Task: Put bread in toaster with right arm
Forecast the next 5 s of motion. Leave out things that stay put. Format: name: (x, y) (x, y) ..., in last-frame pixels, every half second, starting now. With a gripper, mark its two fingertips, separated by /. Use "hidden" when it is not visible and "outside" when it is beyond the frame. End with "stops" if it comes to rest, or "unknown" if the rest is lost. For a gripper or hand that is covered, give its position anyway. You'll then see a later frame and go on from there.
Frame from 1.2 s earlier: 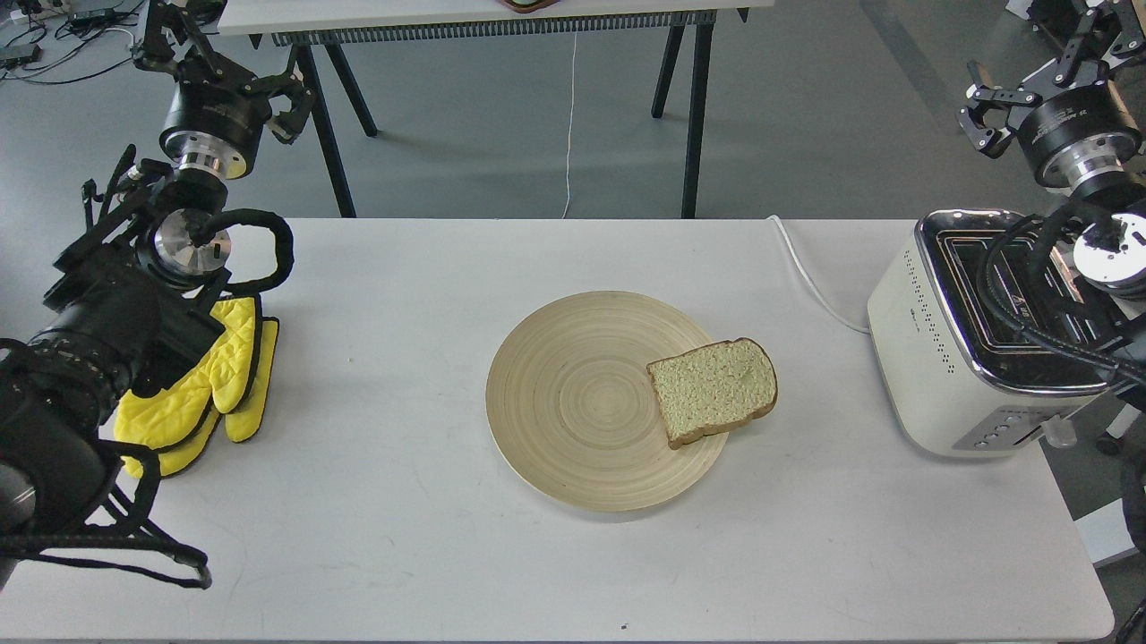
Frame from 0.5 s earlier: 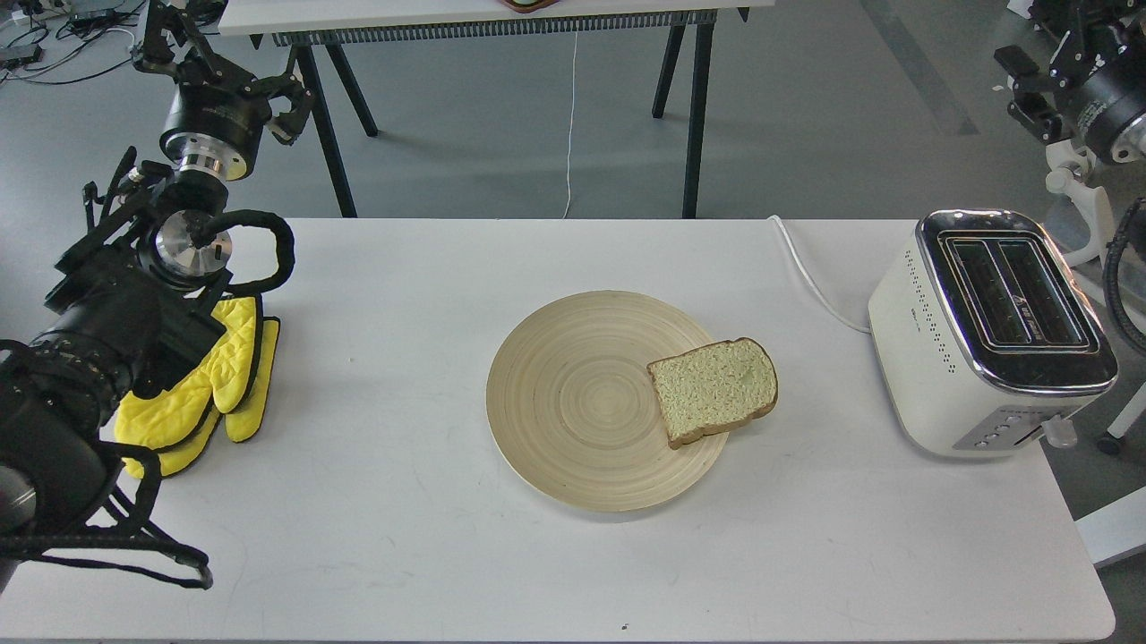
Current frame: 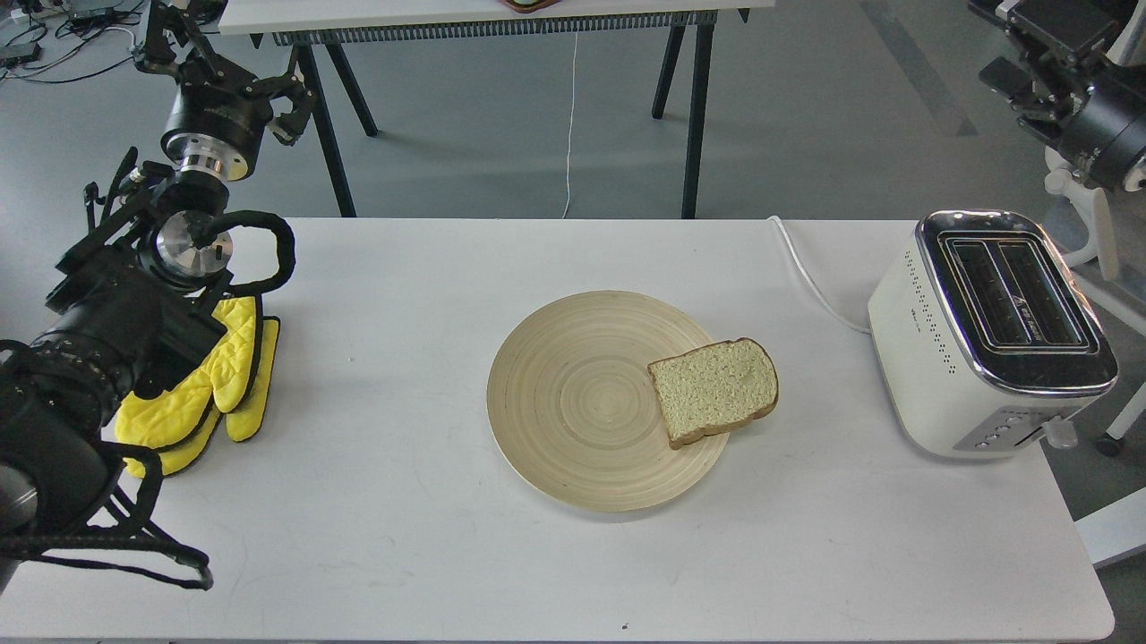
slice of bread: (713, 390) (713, 390) (713, 390) (720, 381) (771, 303) (822, 226) (995, 216) (1057, 256) (1028, 272) (988, 290) (988, 290)
robot's right gripper: outside/(993, 56) (802, 189)/(830, 228) (783, 302)/(808, 332) (764, 341)/(781, 360) (757, 347)/(757, 347) (870, 183)/(871, 184) outside (1118, 190)/(1120, 190) (1068, 215)/(1075, 217) (1029, 194)/(1096, 214) outside/(992, 32)

